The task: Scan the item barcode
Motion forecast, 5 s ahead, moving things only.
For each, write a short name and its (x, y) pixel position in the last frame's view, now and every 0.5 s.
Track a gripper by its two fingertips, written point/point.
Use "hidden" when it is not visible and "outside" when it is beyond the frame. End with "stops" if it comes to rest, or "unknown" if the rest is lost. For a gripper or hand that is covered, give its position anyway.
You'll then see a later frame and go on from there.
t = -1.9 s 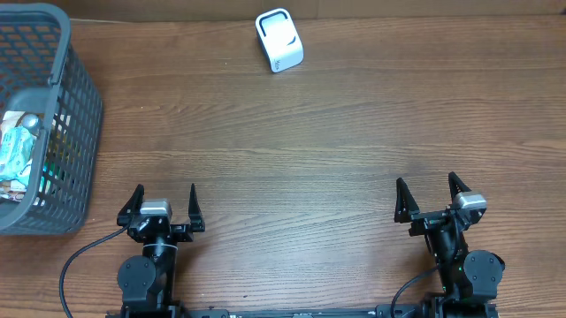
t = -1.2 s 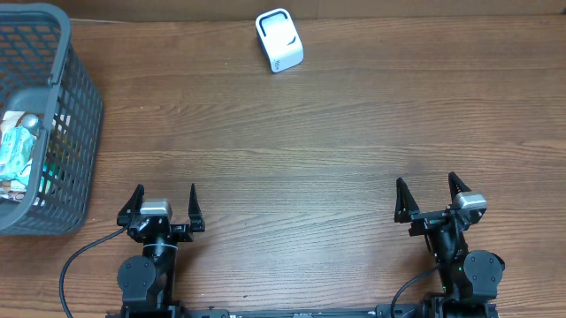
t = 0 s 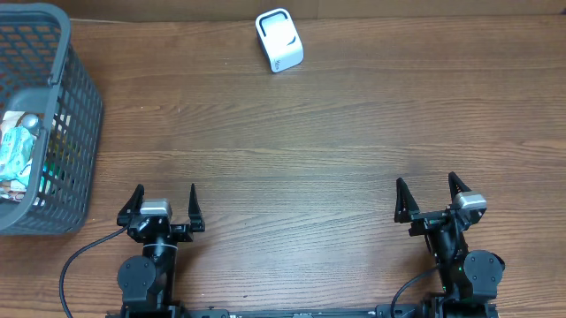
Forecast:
robot's left gripper: (143, 187)/(191, 185) (143, 187)/(191, 185) (136, 179)/(187, 178) (84, 175)/(156, 176) (38, 104)/(123, 104) (126, 50)/(183, 54) (146, 83)/(199, 84) (148, 88)/(200, 89) stops

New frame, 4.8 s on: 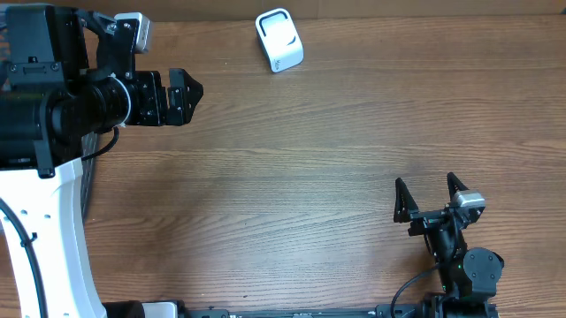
yellow bottle with silver cap: hidden hidden hidden hidden (46, 132) (46, 132) (46, 132) (46, 132) (30, 108) (9, 77) hidden
robot's left gripper: (149, 90)/(200, 90) (149, 90)/(200, 90) (99, 96)/(157, 81) (80, 93)/(137, 73) (14, 66)/(74, 41) outside (16, 137)/(52, 109) (36, 136)/(54, 122) (38, 134)/(51, 123) outside outside

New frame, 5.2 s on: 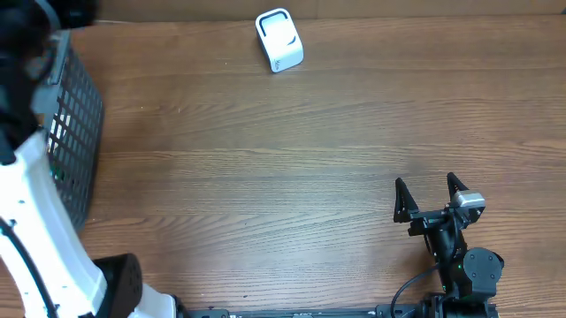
yellow bottle with silver cap: hidden (279, 40) (340, 115) (364, 136) (369, 137) stops
robot's left gripper: outside (262, 26)/(280, 27) (345, 104)/(360, 106) (359, 125)/(375, 126) (359, 125)/(378, 126) (348, 125)/(392, 127) (308, 31)/(360, 29) (48, 43)/(99, 6) outside/(7, 42) outside/(2, 141) (6, 210)/(29, 165)

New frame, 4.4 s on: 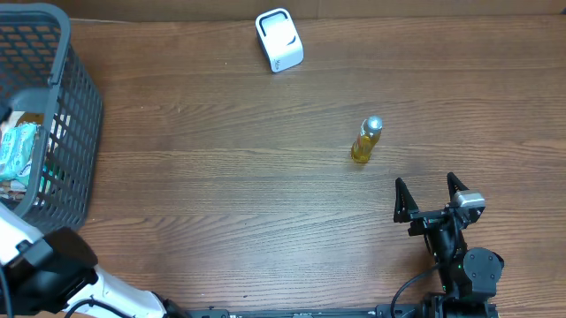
white jar with green lid: (46, 171) (46, 171) (46, 171) (46, 171) hidden hidden hidden hidden (1, 58) (99, 87) (197, 116)
robot's left gripper: outside/(4, 125) (0, 209)/(24, 164) (16, 209)/(37, 165) (25, 199)/(47, 156) (38, 203)/(61, 163) (43, 204)/(64, 166) (49, 199)/(63, 174) (27, 178)/(41, 152) outside (124, 55)/(153, 37) (231, 98)/(262, 95)

